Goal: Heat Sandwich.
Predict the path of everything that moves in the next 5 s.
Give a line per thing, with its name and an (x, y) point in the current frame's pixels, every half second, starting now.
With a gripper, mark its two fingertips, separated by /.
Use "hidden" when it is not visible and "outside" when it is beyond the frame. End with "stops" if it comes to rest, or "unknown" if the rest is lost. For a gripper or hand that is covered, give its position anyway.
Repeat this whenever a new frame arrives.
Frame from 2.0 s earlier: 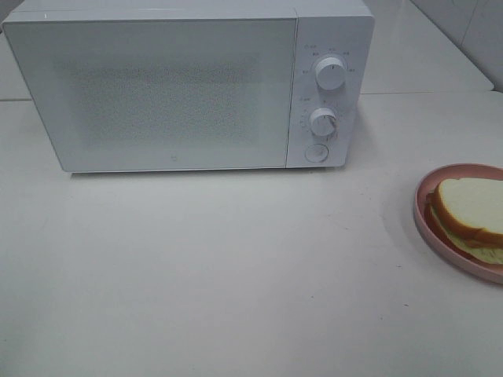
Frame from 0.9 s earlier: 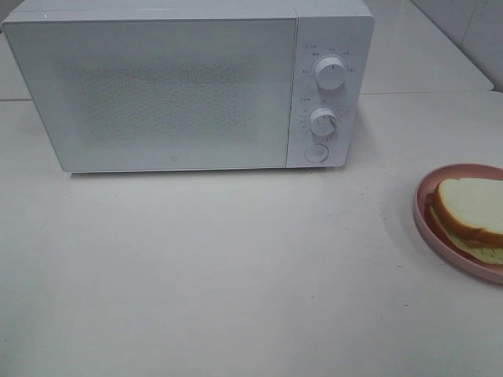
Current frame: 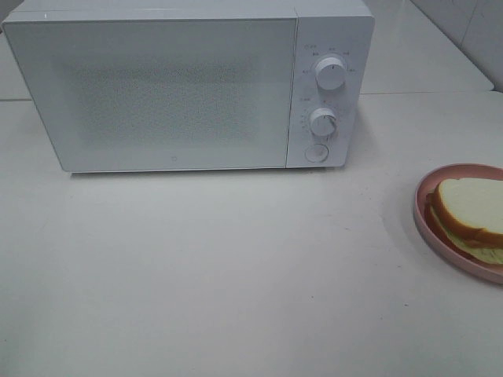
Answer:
black robot gripper: outside outside outside outside outside outside (442, 79)/(446, 79) (391, 94)/(396, 95) (354, 120)/(358, 121) (335, 146)/(339, 148) (324, 158)/(326, 161)

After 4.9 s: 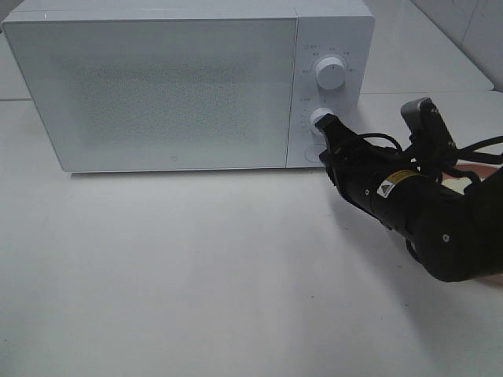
white microwave door: (161, 94) (161, 94) (161, 94) (161, 94) (161, 94) (161, 94) (161, 94) (161, 94) (154, 117) (122, 150) (101, 166)
black robot gripper: (325, 155)/(328, 158) (321, 167)/(323, 171) (311, 169)/(313, 173) (315, 163)/(316, 167) (316, 158)/(317, 162) (314, 154)/(314, 158) (311, 151)/(312, 155) stops

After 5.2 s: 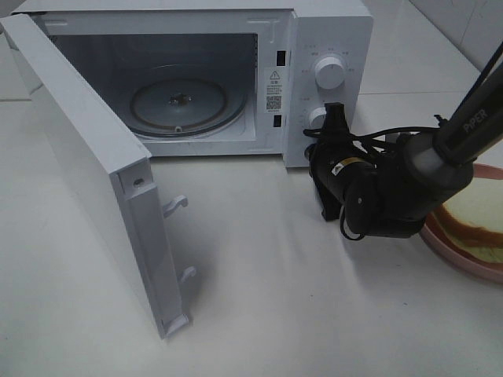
black robot gripper: (311, 150)/(312, 154) (310, 149)/(310, 153) (316, 145)/(317, 149) (330, 139)/(331, 143) (337, 147)/(339, 151) (333, 149)/(336, 152) (365, 164)/(370, 165) (437, 202)/(442, 202) (465, 222)/(485, 219) (461, 221)/(501, 212) (425, 221)/(483, 218)

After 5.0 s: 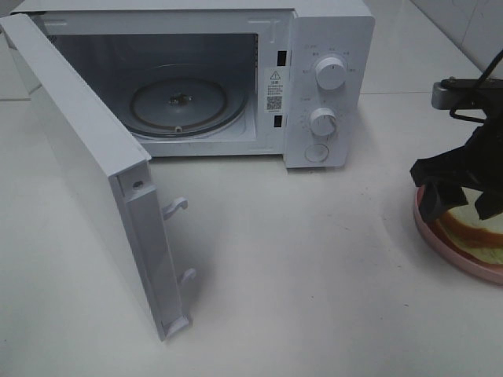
pink plate with sandwich: (487, 223) (487, 223) (487, 223) (487, 223) (487, 223) (488, 223) (489, 223) (494, 220) (501, 213) (501, 200) (501, 197)
black robot gripper: (425, 221)/(483, 218) (402, 228)/(457, 224) (394, 232)/(446, 225) (392, 242)/(442, 233) (395, 251)/(443, 238) (413, 248)/(439, 237) (423, 244)/(437, 235) (433, 242)/(445, 233) (454, 240)/(465, 230) (474, 235)/(484, 224) (487, 235)/(496, 223)

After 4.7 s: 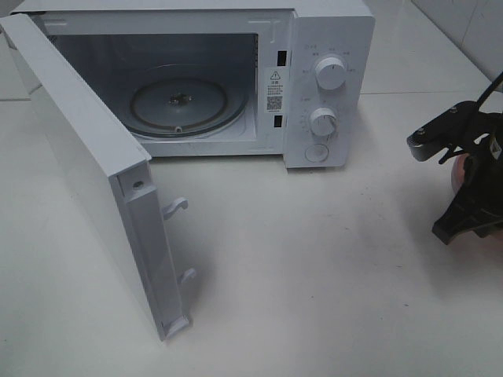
pink plate with sandwich: (501, 197) (501, 197) (501, 210) (479, 223) (426, 231) (364, 235) (316, 222) (275, 197) (232, 167) (187, 134) (169, 104)
black robot gripper: (481, 236)/(491, 225) (491, 235)/(499, 222) (501, 245)/(501, 231) (490, 251)/(494, 231) (451, 238)/(454, 212) (403, 231)/(401, 201) (359, 213)/(355, 185) (314, 181)/(311, 156) (266, 144)/(263, 122) (219, 112)/(216, 93) (198, 82)/(196, 64)

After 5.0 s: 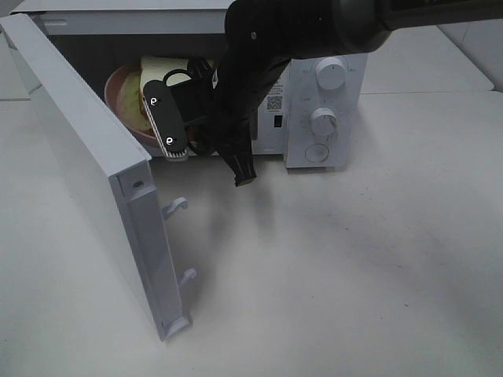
pink plate with sandwich: (169, 104) (167, 95) (166, 86) (169, 89) (172, 93) (174, 94) (175, 95) stops
black robot gripper: (198, 82)/(196, 64) (193, 76)/(191, 59) (188, 70)/(186, 53) (188, 74)/(187, 56) (189, 78)/(188, 60) (189, 85)/(188, 62) (188, 94)/(187, 62) (187, 103)/(187, 63) (193, 124)/(196, 83) (216, 156)/(241, 129) (312, 159)/(349, 143)

